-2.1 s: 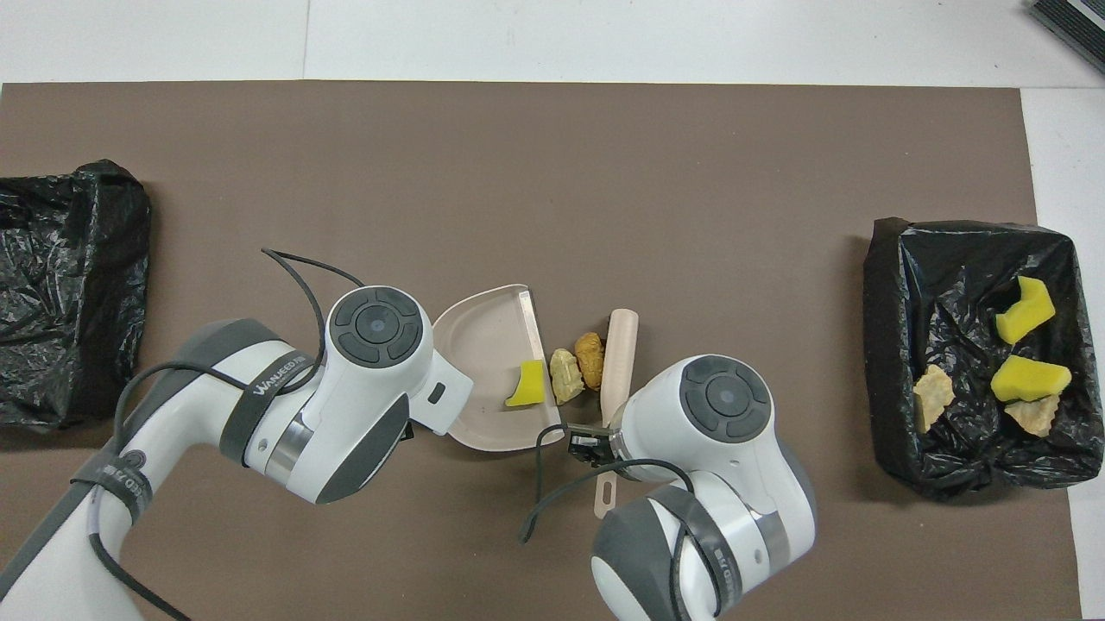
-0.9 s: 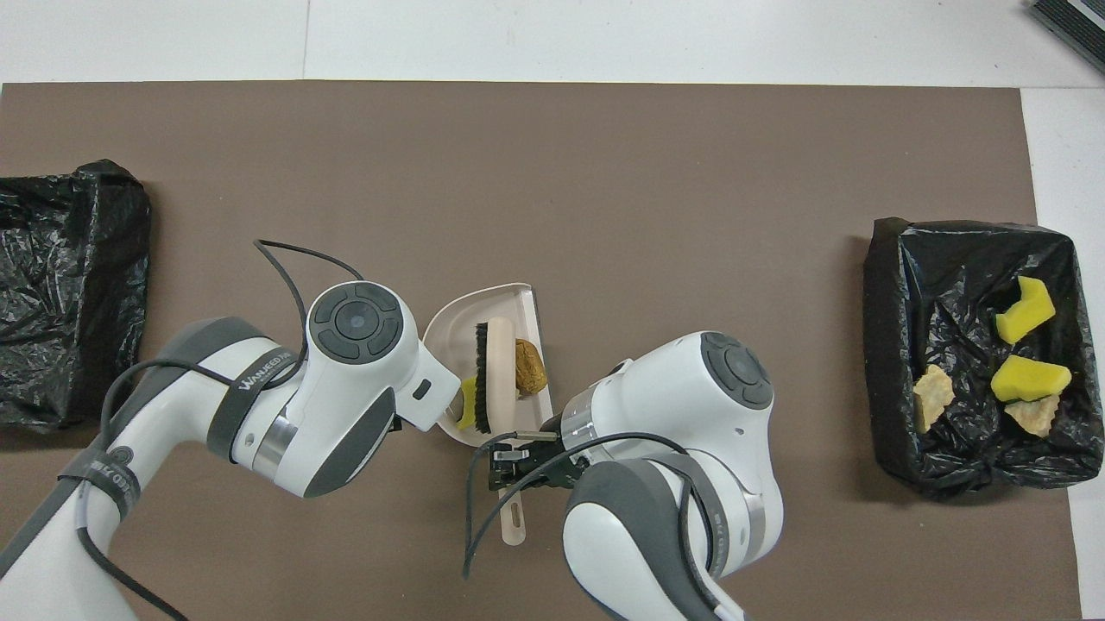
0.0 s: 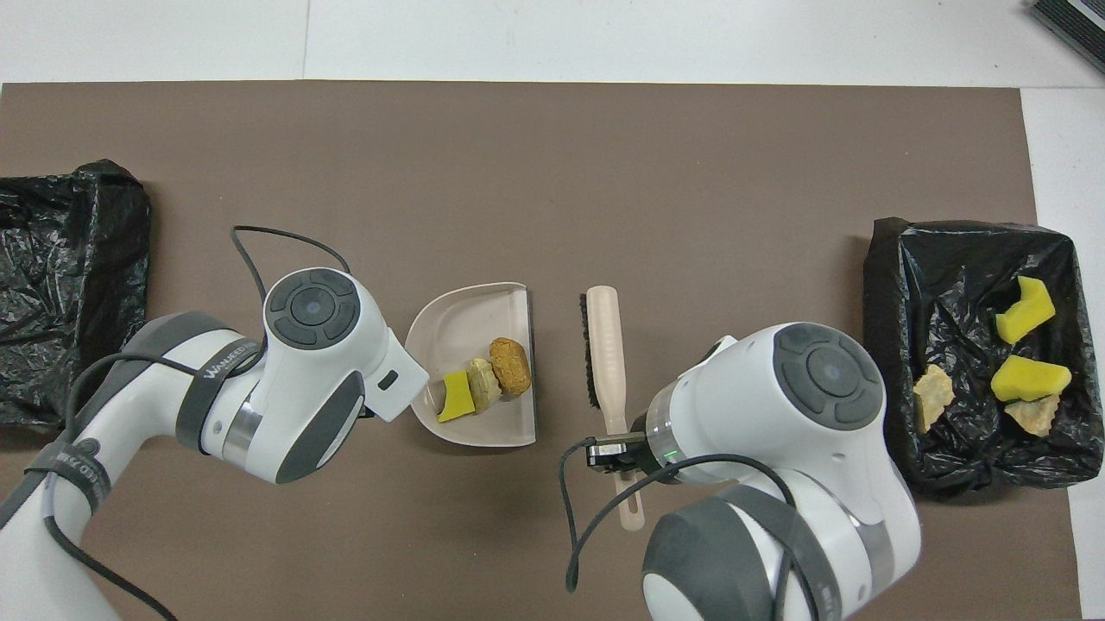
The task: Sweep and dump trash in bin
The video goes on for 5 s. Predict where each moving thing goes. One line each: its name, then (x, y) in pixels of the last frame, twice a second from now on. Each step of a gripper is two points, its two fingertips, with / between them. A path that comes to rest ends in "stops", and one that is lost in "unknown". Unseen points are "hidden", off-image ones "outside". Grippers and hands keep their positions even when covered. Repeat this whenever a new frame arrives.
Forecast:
beige dustpan: (452, 366) (383, 320) (295, 277) (131, 252) (21, 251) (0, 262) hidden hidden hidden hidden hidden
beige hand brush: (613, 398) (574, 448) (531, 492) (489, 504) (489, 499) (497, 504) stops
yellow sponge piece: (456, 397) (386, 352) (299, 311) (138, 291) (33, 288) hidden hidden hidden hidden hidden hidden
pale ridged pastry piece: (483, 383) (414, 339) (328, 299) (166, 279) (62, 273) hidden hidden (38, 286) stops
brown nugget: (509, 366) (440, 320) (354, 277) (192, 254) (53, 251) (21, 262) (58, 259) stops
robot's left gripper: (370, 380)/(369, 358) (312, 345)/(313, 323) (202, 290)/(202, 266) (2, 273)/outside outside outside outside outside outside outside outside
robot's right gripper: (627, 463)/(607, 464) (614, 525)/(593, 527) (549, 555)/(528, 558) (496, 558)/(477, 559) (498, 550)/(468, 551) (533, 516)/(459, 514) (630, 460)/(547, 467) (817, 366)/(734, 383) (943, 334)/(857, 346) (993, 308)/(905, 314) (1017, 307)/(928, 309)

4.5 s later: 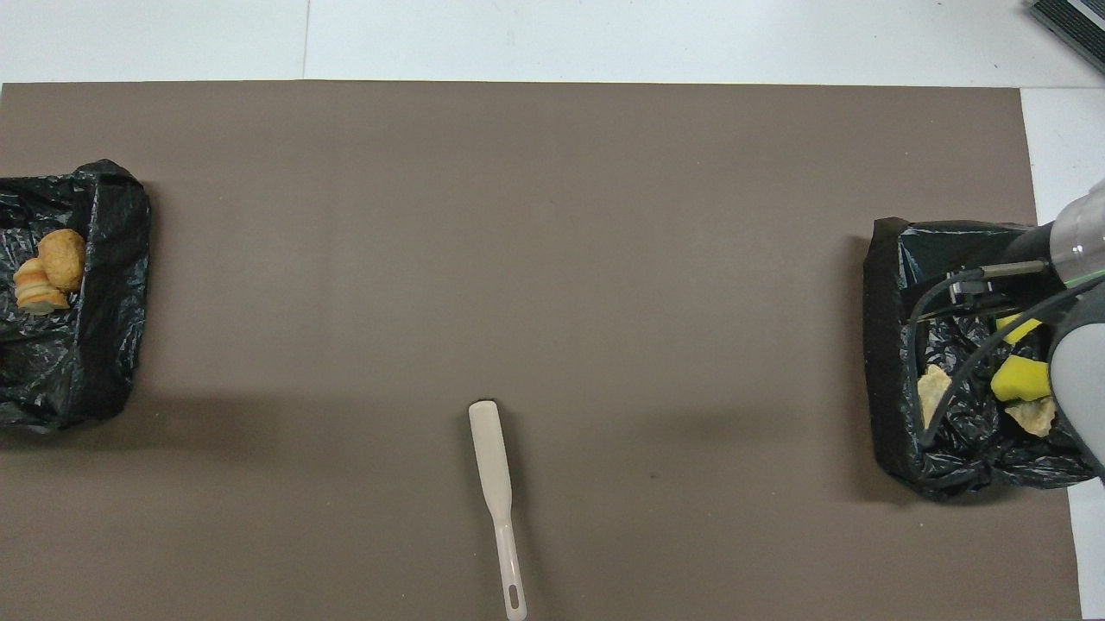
beige dustpan: hidden hidden hidden hidden (53, 257) (298, 239) (438, 257) (477, 253) (480, 247) (488, 248) (504, 251)
robot's left gripper: outside outside outside outside outside (218, 320)/(197, 299) (423, 347)/(399, 338) (477, 325)/(453, 321) (459, 310)/(435, 308) (470, 311)/(446, 309) (492, 320)/(468, 317)
robot's right gripper: (993, 308)/(904, 314) (1017, 307)/(928, 309) (1033, 308)/(944, 308) (1027, 303)/(937, 301) stops

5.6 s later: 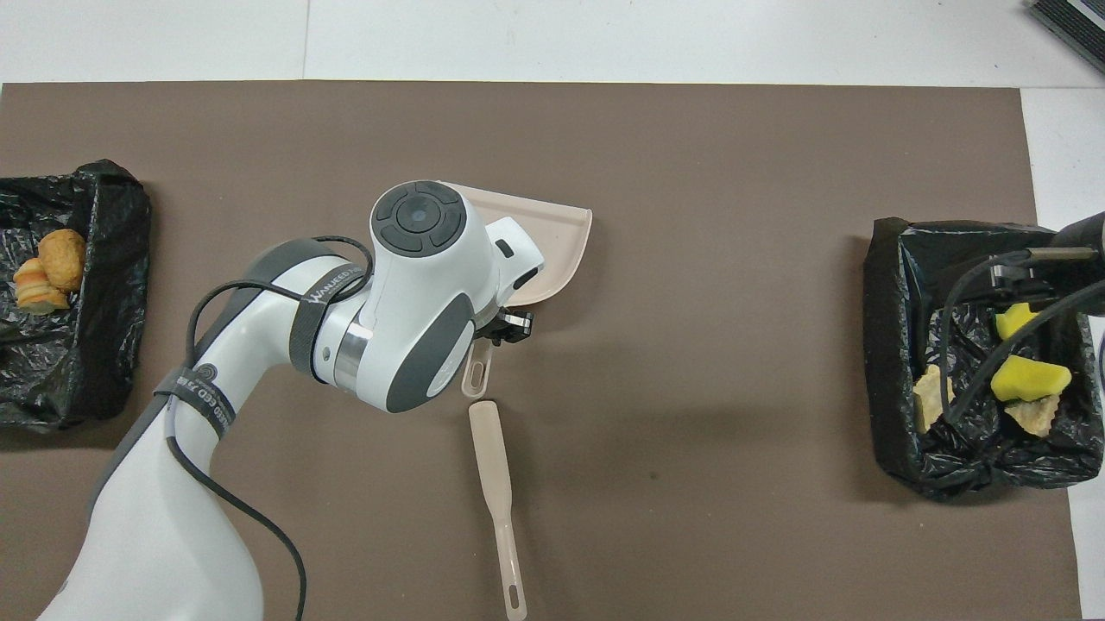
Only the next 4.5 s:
robot's left gripper: (496, 336)/(474, 333) (496, 348)/(475, 346) (498, 329)/(437, 326) (394, 252)/(324, 259) (219, 221)/(136, 210) (114, 286)/(17, 268) (95, 329)/outside (95, 329)/outside (108, 322)/(3, 311) (101, 318)/outside

